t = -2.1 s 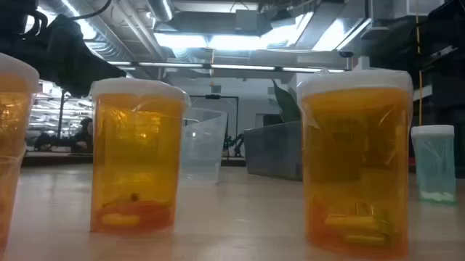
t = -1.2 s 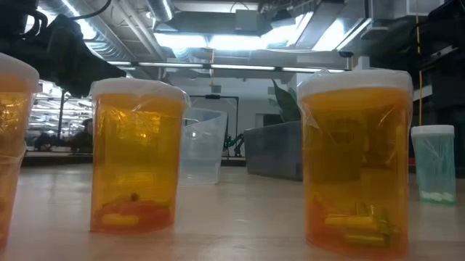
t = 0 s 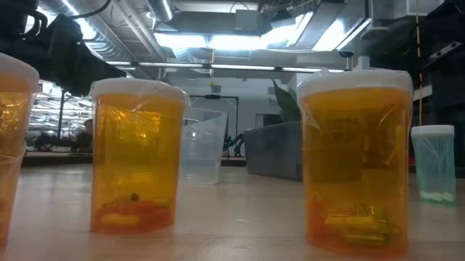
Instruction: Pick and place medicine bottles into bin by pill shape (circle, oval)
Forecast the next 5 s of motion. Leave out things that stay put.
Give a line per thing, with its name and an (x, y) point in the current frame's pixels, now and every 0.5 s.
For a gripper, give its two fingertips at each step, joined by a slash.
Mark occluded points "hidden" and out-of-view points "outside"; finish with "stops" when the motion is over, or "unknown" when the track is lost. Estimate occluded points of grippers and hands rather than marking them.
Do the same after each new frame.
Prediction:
robot's left gripper: (125, 86)/(126, 77) (125, 83)/(127, 73) (126, 77)/(128, 66) (126, 77)/(128, 67) (126, 77)/(128, 66) (128, 74)/(127, 60) stops
robot's right gripper: (428, 23)/(381, 59) outside/(381, 33) outside/(376, 12) (413, 41)/(382, 68) (405, 60)/(377, 83) outside/(419, 83) outside outside outside outside (357, 44)/(361, 51)

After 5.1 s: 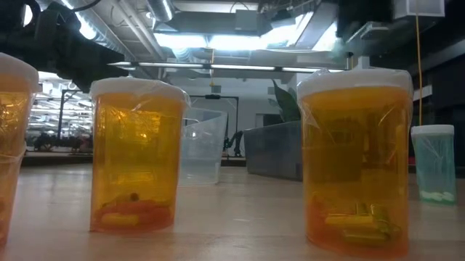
robot's right gripper: (330, 39)/(335, 45) (286, 112)/(291, 114) (265, 145)/(271, 146) (267, 149)/(273, 150) (266, 149)/(274, 150) (261, 143)/(269, 144) (279, 94)/(285, 95) (359, 3)/(359, 14) outside outside (443, 155)/(449, 160)

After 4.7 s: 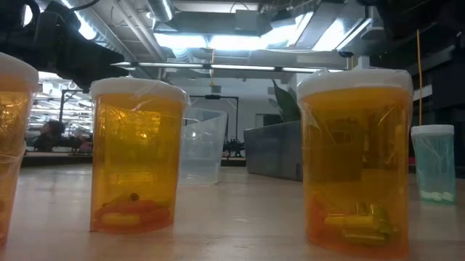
robot's right gripper: outside (428, 155)/(434, 161) (429, 157)/(434, 160) (379, 85)/(384, 88) (296, 90)/(301, 91) (296, 143)/(301, 143) (293, 149)/(297, 149) (288, 137)/(296, 137) (353, 77)/(351, 79) outside/(449, 51) outside

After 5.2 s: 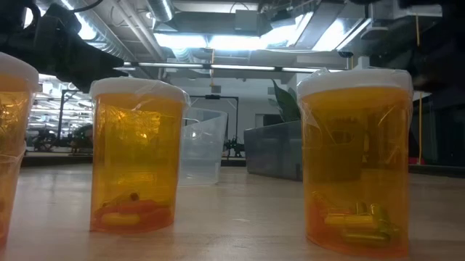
robot's right gripper: outside outside outside (414, 47)/(388, 58) (320, 63)/(320, 63) (286, 130)/(287, 132) (278, 139)/(280, 140) (275, 126)/(278, 129) (355, 64)/(349, 71) outside/(464, 72) (367, 107)/(374, 109)

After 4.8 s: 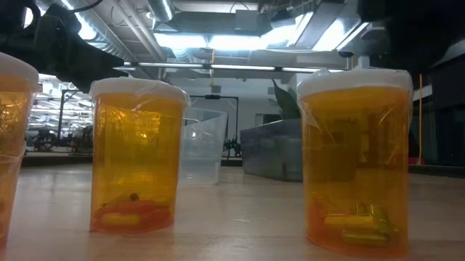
robot's right gripper: (380, 96)/(384, 100) (341, 111)/(350, 112) (328, 138)/(338, 139) (334, 142)/(342, 142) (343, 150)/(351, 148) (328, 136)/(335, 134) (364, 45)/(365, 53) outside outside outside outside

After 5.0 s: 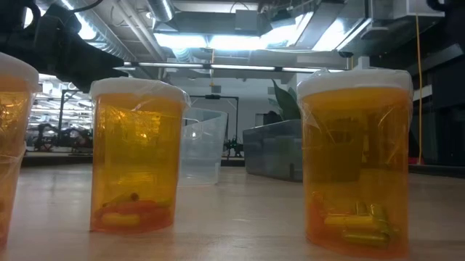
robot's right gripper: outside outside outside outside outside (349, 60)/(354, 63) (312, 117)/(318, 119) (315, 140)/(321, 142) (313, 139)/(320, 142) (314, 115)/(321, 118) (462, 34)/(455, 44)

